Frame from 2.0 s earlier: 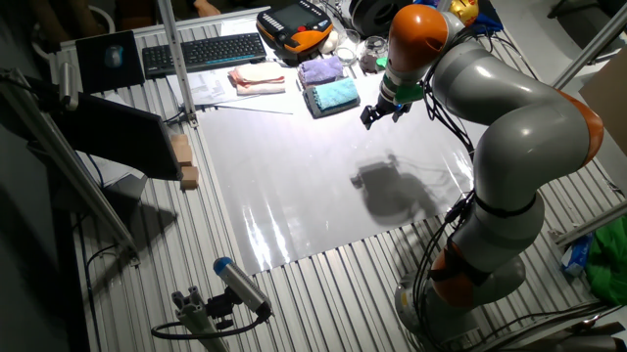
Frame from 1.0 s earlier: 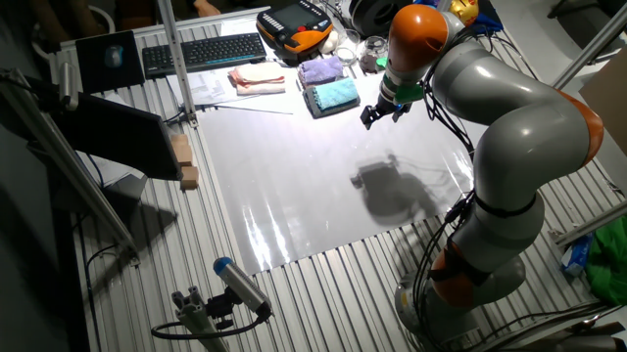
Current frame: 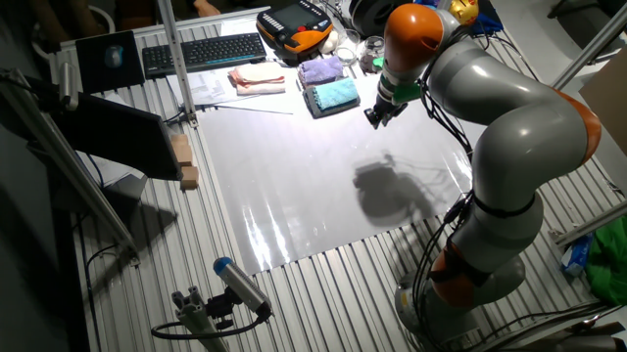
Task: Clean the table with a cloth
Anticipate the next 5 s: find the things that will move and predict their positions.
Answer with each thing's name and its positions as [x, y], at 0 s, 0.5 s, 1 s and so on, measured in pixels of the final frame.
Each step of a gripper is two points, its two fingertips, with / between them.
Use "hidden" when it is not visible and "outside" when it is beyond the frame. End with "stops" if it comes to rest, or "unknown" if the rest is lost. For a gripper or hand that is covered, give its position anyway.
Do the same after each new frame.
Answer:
gripper: [373, 128]/[382, 125] [378, 126]/[378, 126] [376, 126]/[376, 126] [374, 121]/[374, 121] [373, 116]/[373, 116] [370, 113]/[370, 113] [370, 113]/[370, 113] [370, 113]/[370, 113] [370, 112]/[370, 112] [368, 104]/[368, 104] [362, 99]/[362, 99]

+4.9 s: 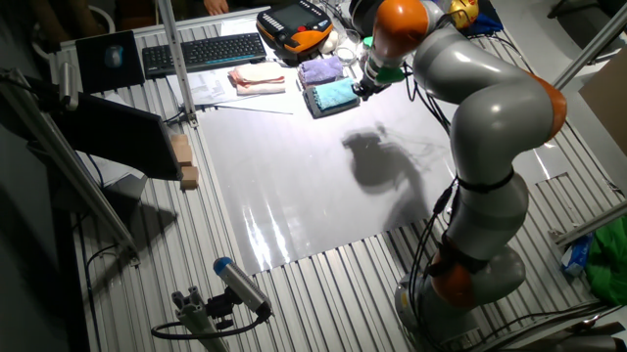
gripper: [363, 100]/[363, 100] [357, 95]/[357, 95] [360, 91]/[360, 91] [360, 91]/[360, 91] [360, 91]/[360, 91] [355, 90]/[355, 90] [348, 91]/[348, 91] [343, 90]/[343, 90] stops

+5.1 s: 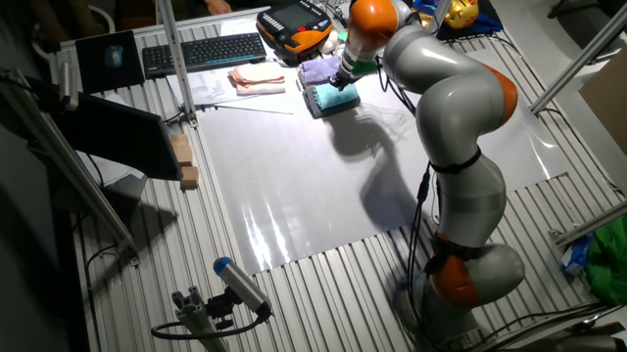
gripper: [339, 90]/[339, 90] [338, 91]/[338, 91] [337, 92]/[337, 92] [333, 94]/[339, 93] [328, 94]/[345, 91] [326, 94]/[348, 89] stops

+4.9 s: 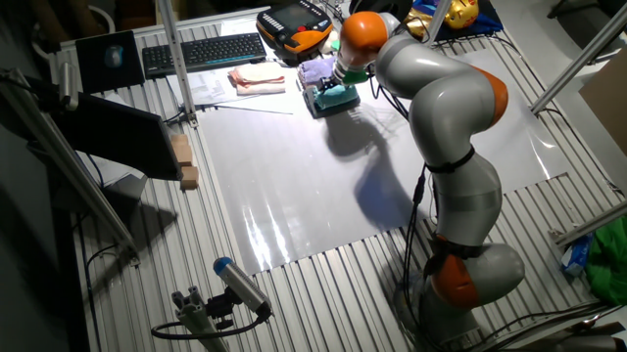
gripper: [321, 92]/[344, 88] [323, 92]/[345, 88] [323, 95]/[345, 90] [321, 96]/[343, 91] [323, 99]/[340, 95] [322, 100]/[339, 96] [322, 100]/[339, 96] [325, 99]/[336, 97] [329, 98]/[332, 97] [329, 97]/[333, 96] [331, 94]/[335, 93]

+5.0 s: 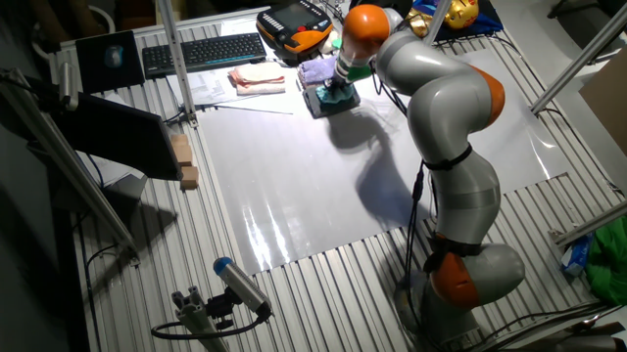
light blue cloth: [334, 93] [339, 89] [345, 87] [347, 95] [347, 95] [347, 96] [349, 101] [351, 112] [352, 123] stops
gripper: [331, 94]/[335, 93] [336, 89]/[340, 88] [341, 87]/[345, 86] [344, 94]/[347, 93] [344, 95]/[348, 94] [344, 95]/[348, 94] [346, 100]/[350, 99] [347, 113]/[351, 112] [348, 125]/[352, 124] stops

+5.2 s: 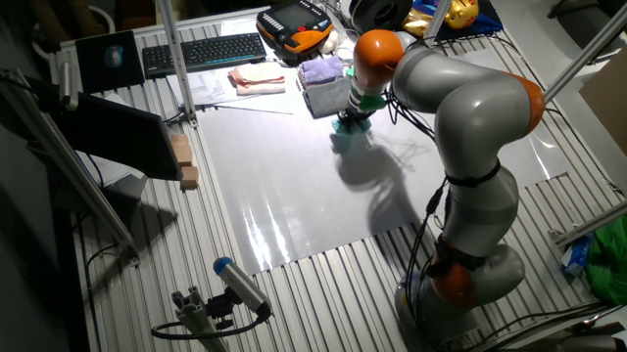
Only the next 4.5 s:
light blue cloth: [351, 125] [351, 125] [351, 125] [351, 125] [345, 128] [335, 136] [323, 146] [318, 151] [317, 155] [317, 157]
gripper: [348, 126]/[352, 126] [348, 126]/[352, 126] [348, 126]/[352, 126] [347, 127]/[351, 126] [343, 129]/[347, 128] [330, 132]/[334, 131] [319, 142]/[324, 141] [314, 150]/[318, 149] [313, 154]/[317, 153] [312, 156]/[317, 155]

